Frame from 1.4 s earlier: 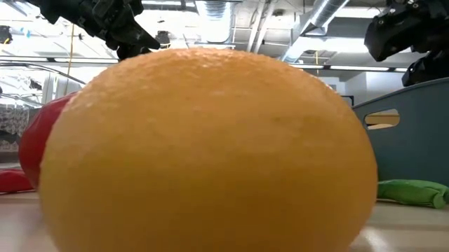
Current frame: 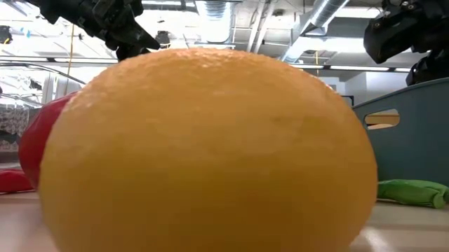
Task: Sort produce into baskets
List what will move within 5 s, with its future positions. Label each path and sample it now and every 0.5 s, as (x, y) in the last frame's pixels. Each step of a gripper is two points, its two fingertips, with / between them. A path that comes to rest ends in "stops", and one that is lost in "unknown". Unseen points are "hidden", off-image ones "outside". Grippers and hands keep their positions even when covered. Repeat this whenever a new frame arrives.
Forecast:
robot's right gripper: outside outside outside outside outside outside (448, 100)/(448, 106) (437, 124)/(430, 127) (444, 145)/(436, 144) (440, 150)/(433, 148) (440, 156)/(437, 153)

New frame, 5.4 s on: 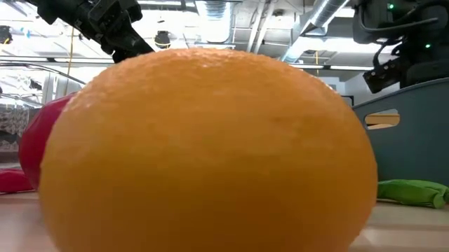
small red tomato: hidden hidden hidden (357, 78) (308, 44) (276, 21) (272, 13) (280, 1) (284, 0) stops
robot's left gripper: (158, 69)/(155, 55) (158, 69)/(155, 55) (159, 67)/(155, 54) (160, 67)/(157, 52) (178, 26)/(176, 8) (202, 6)/outside (231, 5)/(229, 1) outside outside outside outside
robot's right gripper: (436, 141)/(433, 139) (441, 119)/(438, 119) (423, 87)/(423, 91) (357, 67)/(362, 79) (295, 38)/(302, 59) outside/(279, 31) outside/(282, 25) outside/(290, 11) outside/(292, 8) outside/(292, 11) outside/(291, 12)

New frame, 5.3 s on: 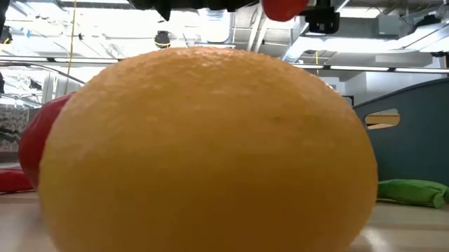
small red tomato: (283, 1) (250, 25) (143, 47) (76, 62) (77, 63) (49, 117) hidden hidden hidden hidden hidden
robot's left gripper: outside (274, 22)/(263, 15) (159, 60)/(148, 44) (93, 73)/(82, 58) (94, 74)/(83, 59) (80, 75)/(62, 55) (32, 55)/(13, 25) outside outside outside outside
robot's right gripper: outside/(289, 15) (288, 17)/(289, 50) (292, 36)/(295, 62) stops

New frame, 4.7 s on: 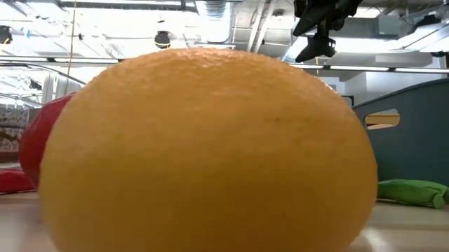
glossy red pepper with sticker: hidden hidden hidden hidden hidden hidden hidden (27, 26) (15, 87) (3, 131) (3, 136)
robot's left gripper: outside outside outside outside outside outside outside (39, 42)/(0, 25) (56, 50)/(26, 39) (111, 52)/(94, 58) (162, 49)/(156, 41)
robot's right gripper: (292, 35)/(295, 61) (292, 35)/(295, 61) (292, 35)/(295, 61) (292, 35)/(295, 61) (292, 35)/(295, 61) (292, 35)/(295, 61) (291, 39)/(295, 62) (290, 38)/(295, 62) (289, 40)/(294, 63) (271, 57)/(280, 74) (255, 110)/(268, 118)

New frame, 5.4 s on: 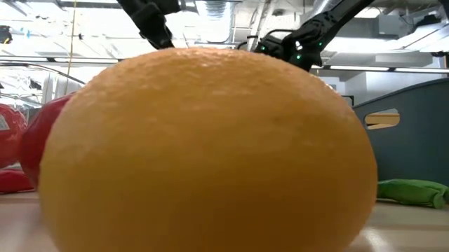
robot's left gripper: (179, 59)/(176, 54) (190, 87)/(186, 84) (192, 91)/(189, 88) stops
robot's right gripper: (252, 133)/(265, 137) (255, 144)/(266, 146) (259, 139)/(269, 141) (279, 128)/(280, 129) (278, 126)/(273, 128) (276, 125)/(269, 127) (278, 133)/(272, 134) (283, 148)/(275, 148) (284, 152)/(276, 151) (274, 121)/(269, 122) (266, 108)/(260, 111)

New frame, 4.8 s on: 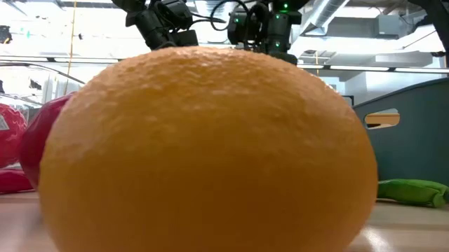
robot's left gripper: (192, 91)/(188, 89) (191, 91)/(187, 89) (183, 97)/(180, 92) (181, 116)/(180, 111) (176, 121)/(175, 118) (168, 133)/(167, 132) (161, 135)/(161, 133) (166, 134)/(167, 132) (174, 131)/(176, 130) (175, 150)/(177, 150) (174, 153)/(174, 154)
robot's right gripper: (266, 111)/(262, 113) (267, 104)/(259, 108) (268, 103)/(259, 108) (269, 104)/(259, 109) (278, 98)/(272, 103) (278, 101)/(275, 105) stops

